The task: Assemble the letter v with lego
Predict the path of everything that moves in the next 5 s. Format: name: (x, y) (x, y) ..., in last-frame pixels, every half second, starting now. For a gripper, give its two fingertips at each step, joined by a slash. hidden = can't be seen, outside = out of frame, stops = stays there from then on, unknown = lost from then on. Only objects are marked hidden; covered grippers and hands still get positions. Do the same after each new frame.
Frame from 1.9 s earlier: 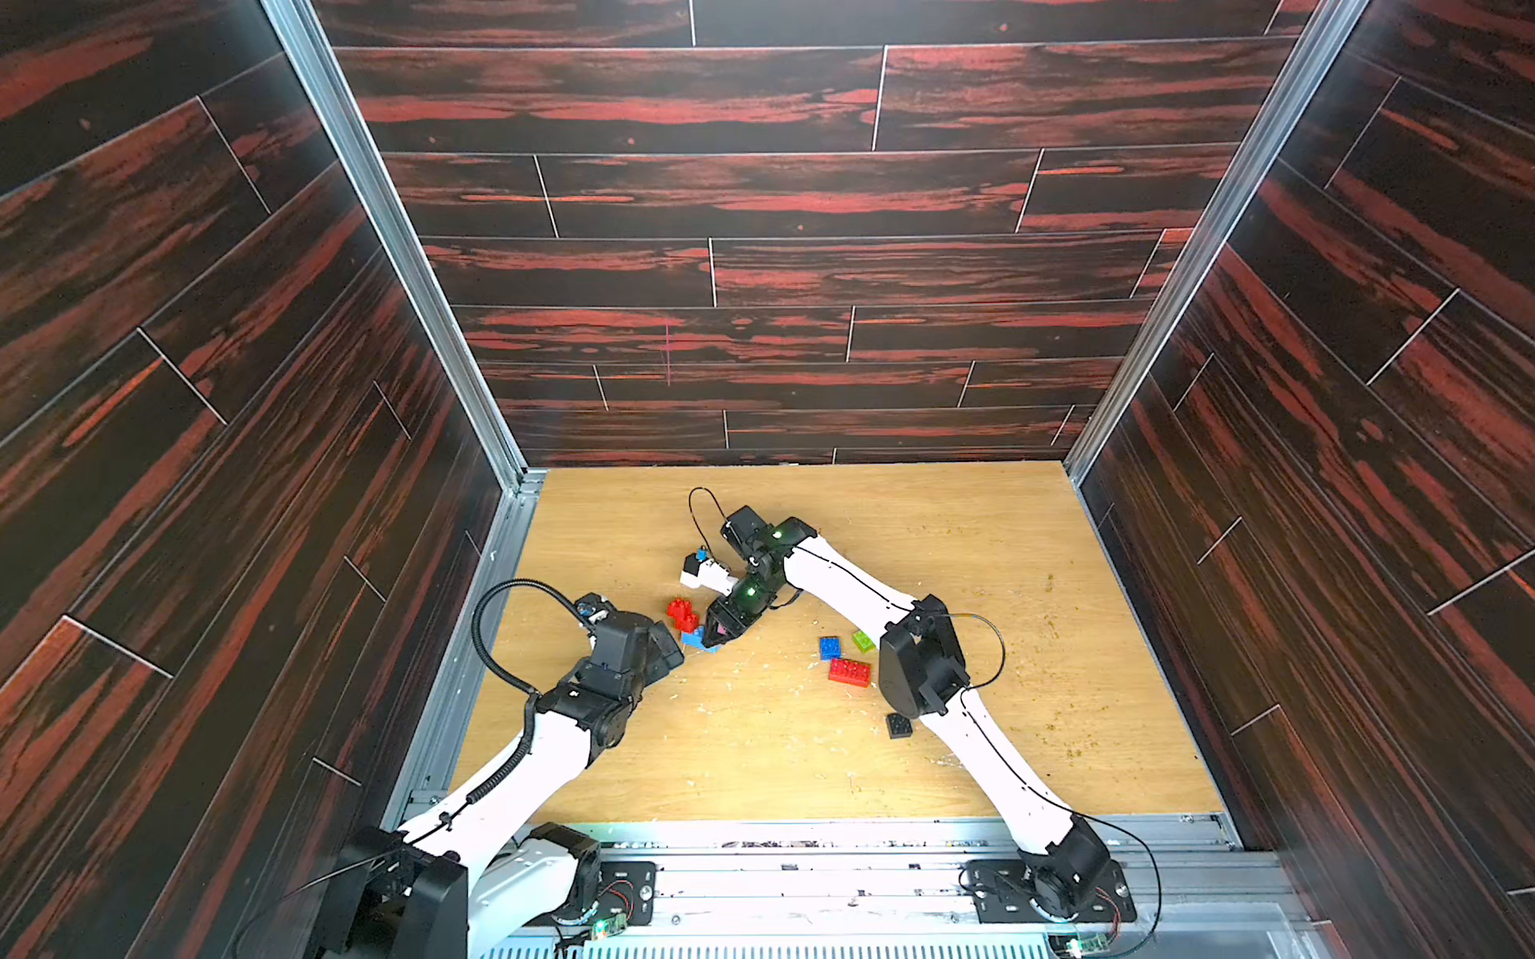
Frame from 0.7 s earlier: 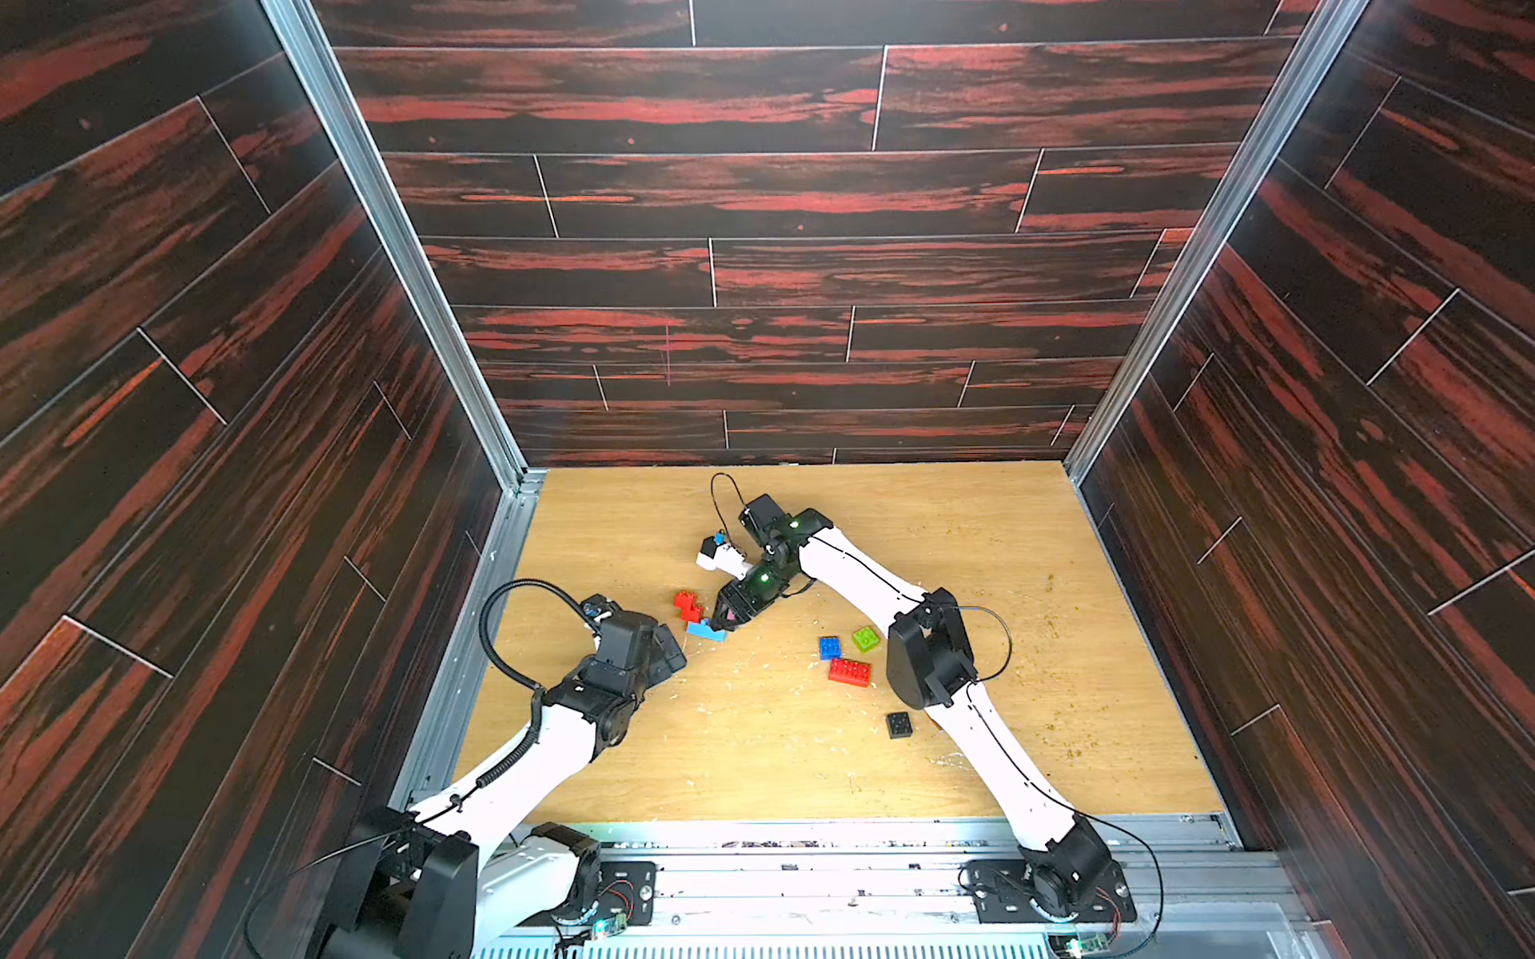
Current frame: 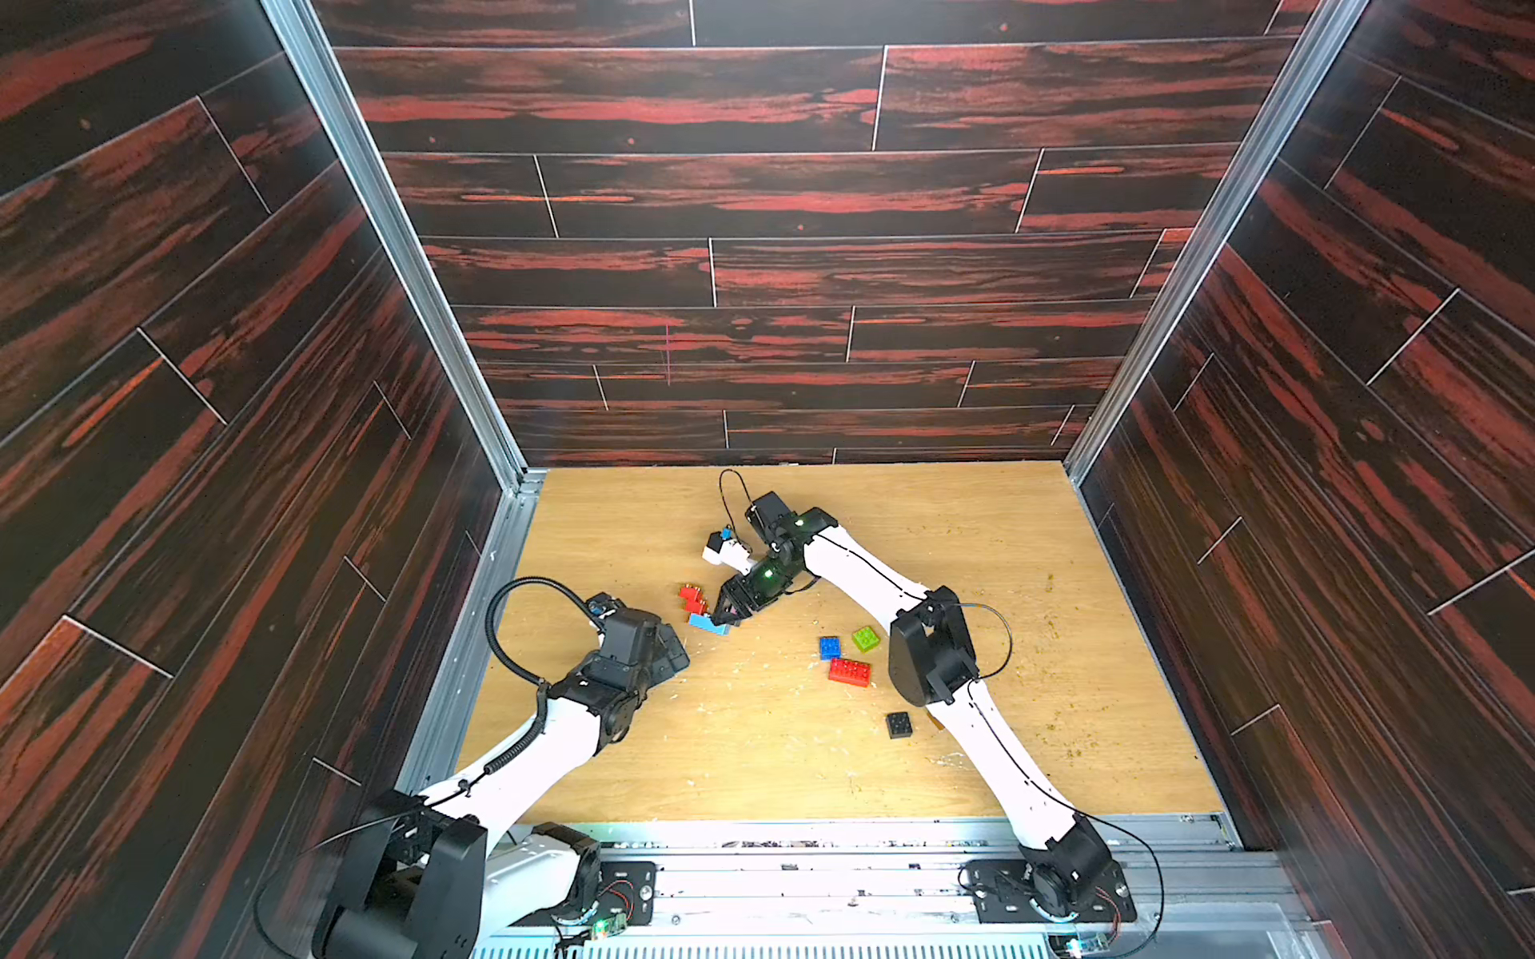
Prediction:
red, blue, black and pink lego assembly: (710, 614) (717, 616) (717, 616) (718, 616) (720, 616) (717, 603) (688, 588) hidden (679, 587) stops
left gripper: (672, 631)/(691, 659) (672, 631)/(691, 659) (686, 621)/(703, 647) (706, 620)/(719, 647) (725, 619)/(735, 647) (727, 601)/(743, 625) (702, 584)/(717, 605) (729, 574)/(737, 602) (808, 645)/(795, 676) (848, 661)/(827, 692) (863, 665)/(844, 695)
right gripper: (715, 609)/(729, 623) (715, 607)/(732, 626) (720, 585)/(736, 602) (739, 572)/(754, 592) (759, 559)/(771, 583) (780, 576)/(790, 603) (811, 598)/(818, 624) (833, 613)/(840, 641) (929, 634)/(924, 663) (942, 647)/(937, 675) (948, 651)/(943, 680)

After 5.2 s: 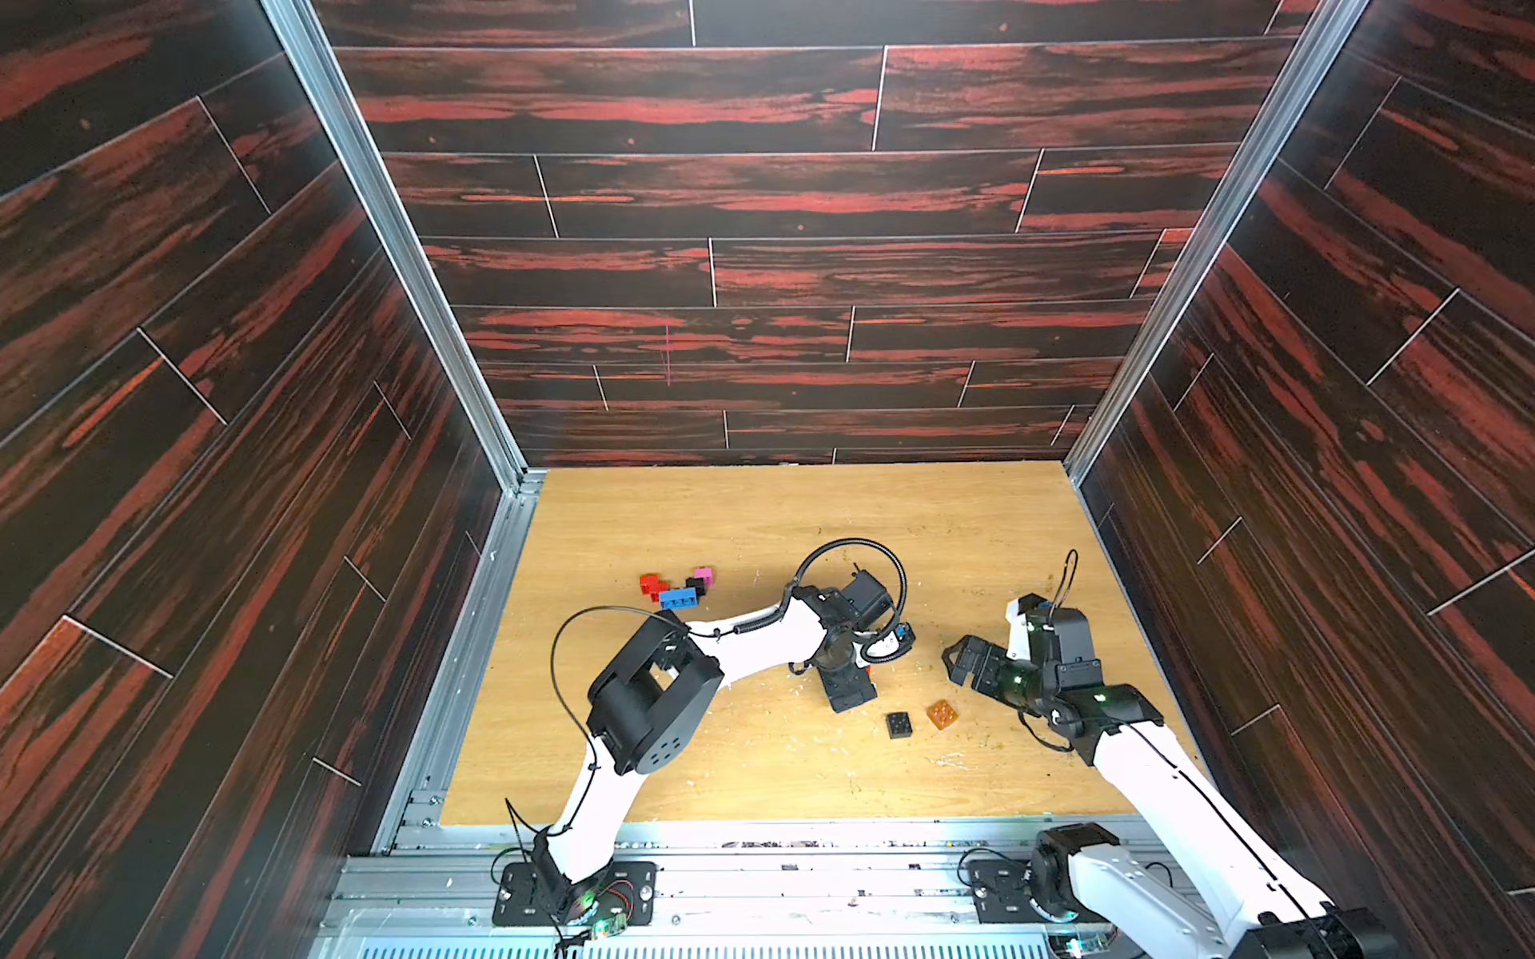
long red lego brick: hidden hidden (829, 663) (799, 650) hidden hidden hidden hidden (813, 599) hidden hidden
left gripper: (861, 664)/(847, 693) (854, 663)/(846, 687) (831, 654)/(823, 678) (805, 623)/(795, 646) (814, 585)/(802, 605) (816, 587)/(804, 607) (819, 589)/(807, 610) (821, 598)/(806, 619) (826, 618)/(804, 639) (837, 632)/(815, 654) (834, 631)/(816, 652)
right gripper: (950, 650)/(945, 678) (948, 650)/(943, 678) (936, 650)/(933, 677) (915, 647)/(916, 671) (898, 642)/(901, 666) (891, 640)/(895, 665) stops

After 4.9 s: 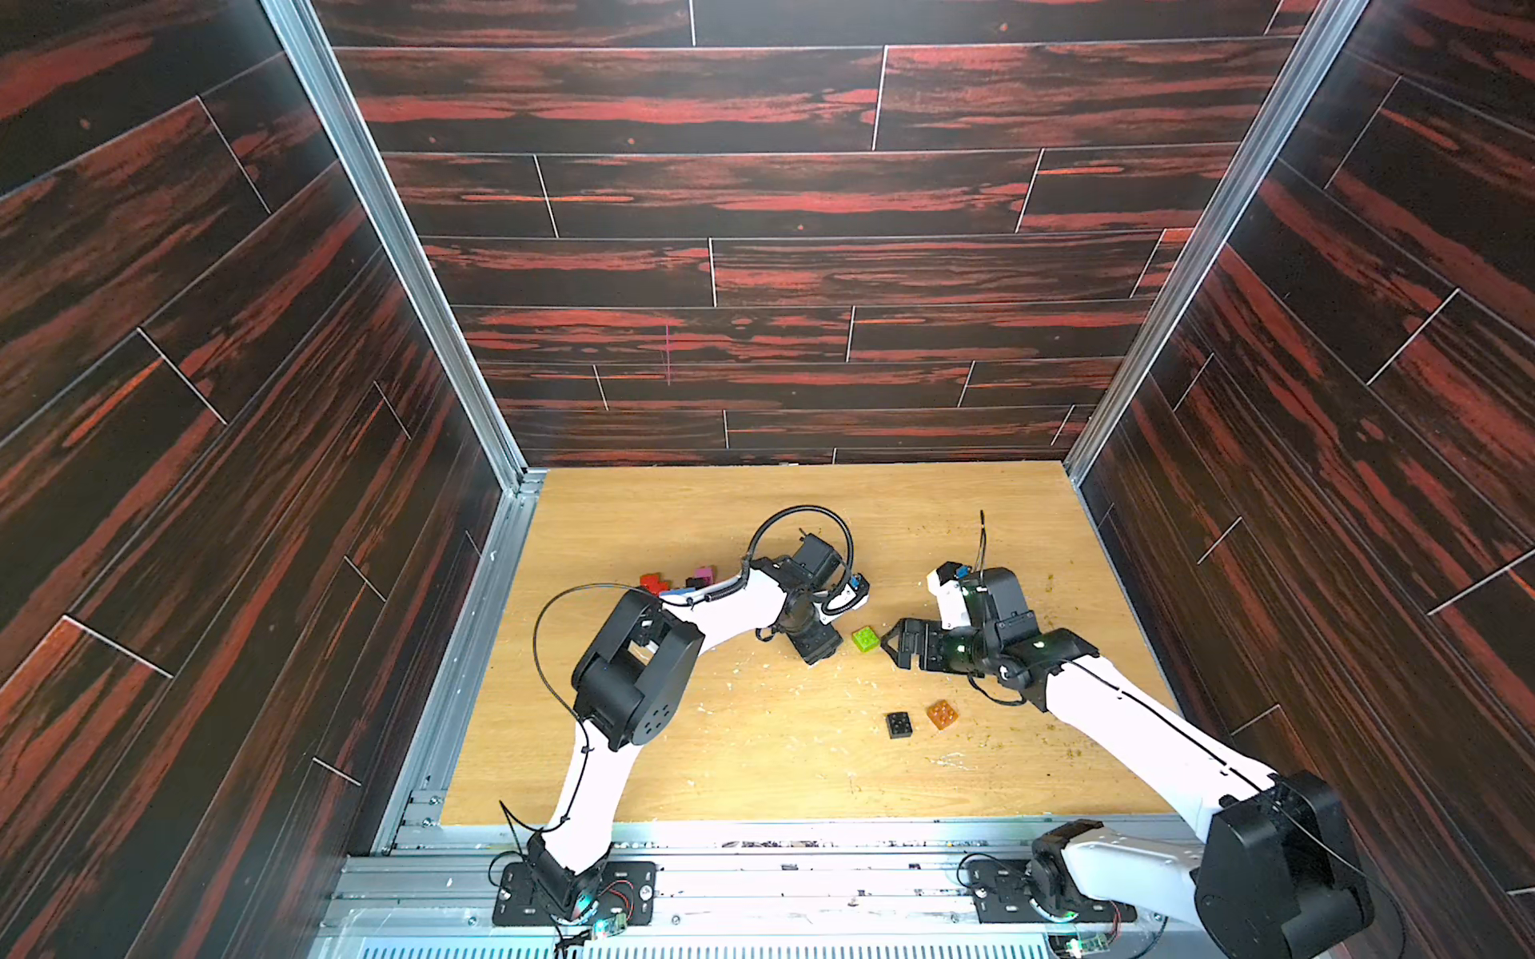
left gripper: (835, 631)/(815, 652) (833, 630)/(818, 649) (837, 626)/(820, 645) (835, 626)/(818, 647) (833, 629)/(816, 649) (830, 632)/(814, 654) (849, 626)/(832, 647) (870, 622)/(853, 644) stops
right gripper: (883, 635)/(887, 662) (883, 638)/(887, 664) (882, 638)/(887, 664) (880, 638)/(885, 665) (881, 642)/(886, 668) (887, 652)/(892, 678) (894, 664)/(899, 690) stops

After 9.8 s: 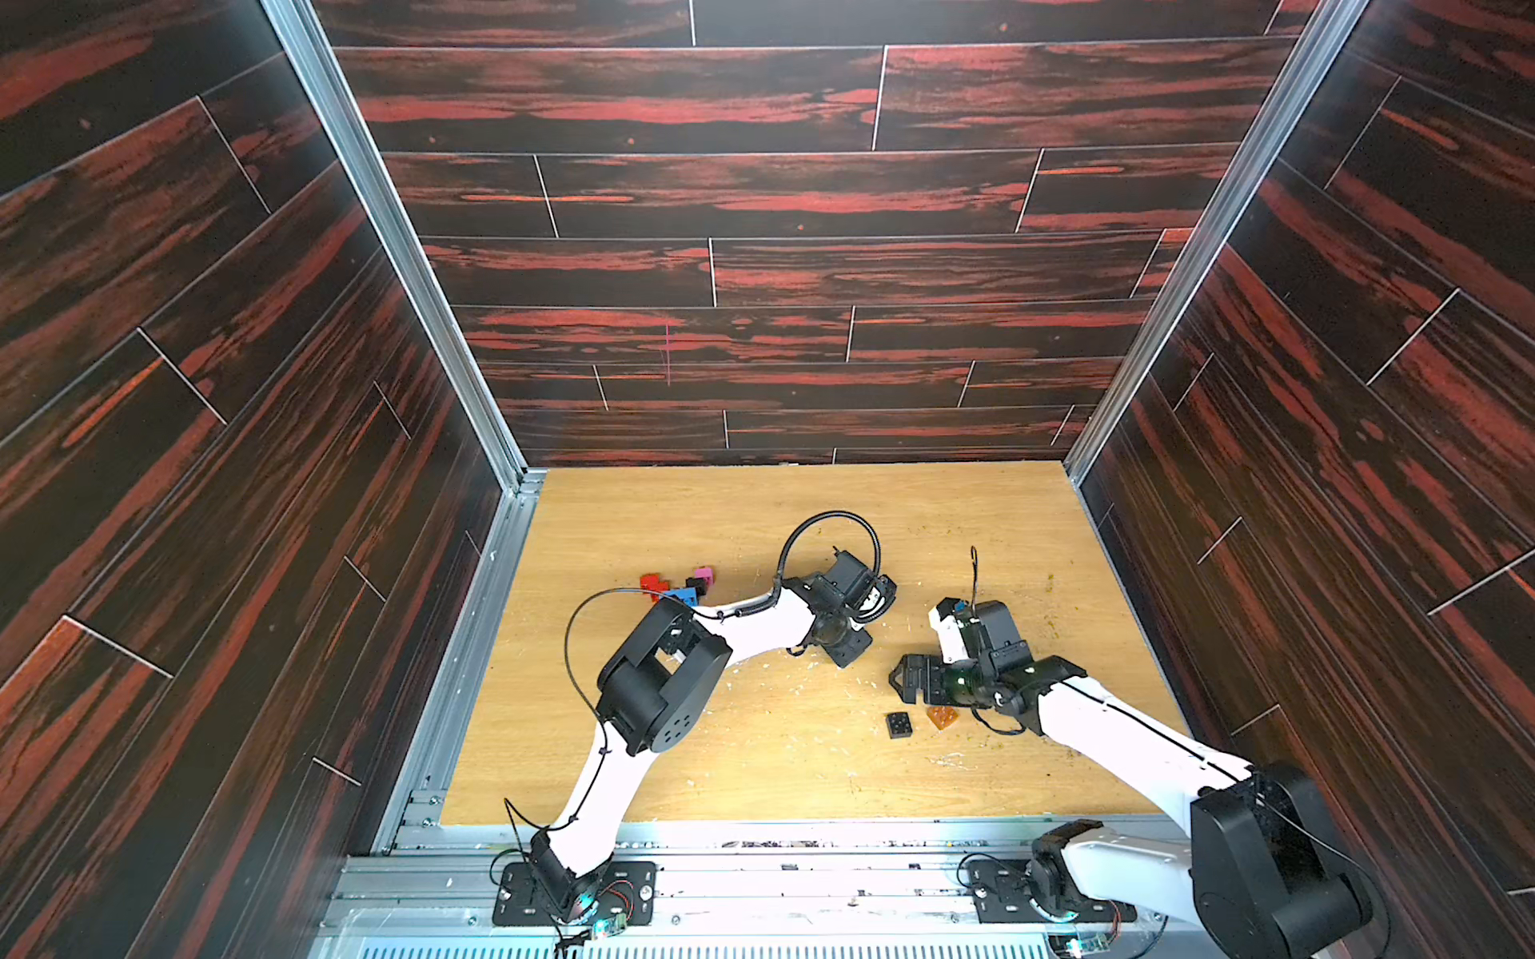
left gripper: (866, 633)/(849, 655) (864, 633)/(847, 655) (853, 631)/(836, 652) (835, 627)/(818, 648) (818, 620)/(801, 641) (804, 604)/(787, 623) (800, 597)/(783, 616) stops
right gripper: (892, 671)/(897, 698) (892, 671)/(897, 698) (886, 665)/(891, 692) (875, 655)/(881, 682) (863, 647)/(871, 673) (851, 646)/(859, 672) stops

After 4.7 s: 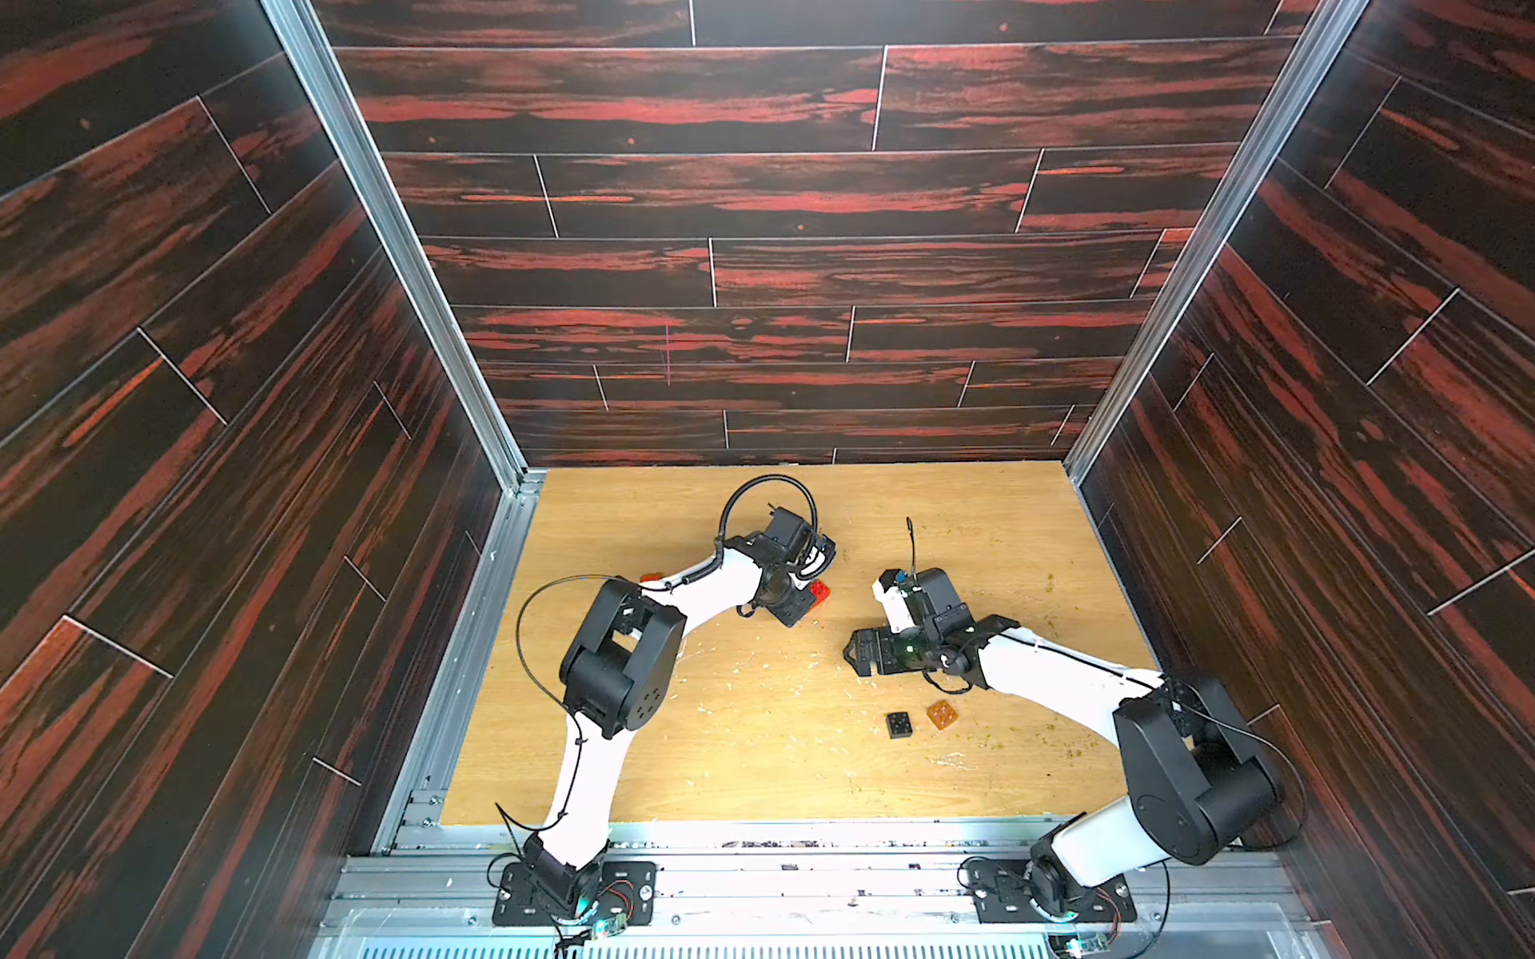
left gripper: (808, 597)/(791, 616) (804, 584)/(783, 604) (800, 571)/(775, 592) (793, 566)/(767, 590) (787, 596)/(761, 617) (796, 622)/(770, 642) (796, 633)/(770, 652) stops
right gripper: (847, 645)/(854, 671) (849, 659)/(857, 685) (851, 673)/(860, 699) (858, 694)/(868, 721) (866, 708)/(875, 734) (874, 719)/(881, 746) (878, 724)/(885, 753) stops

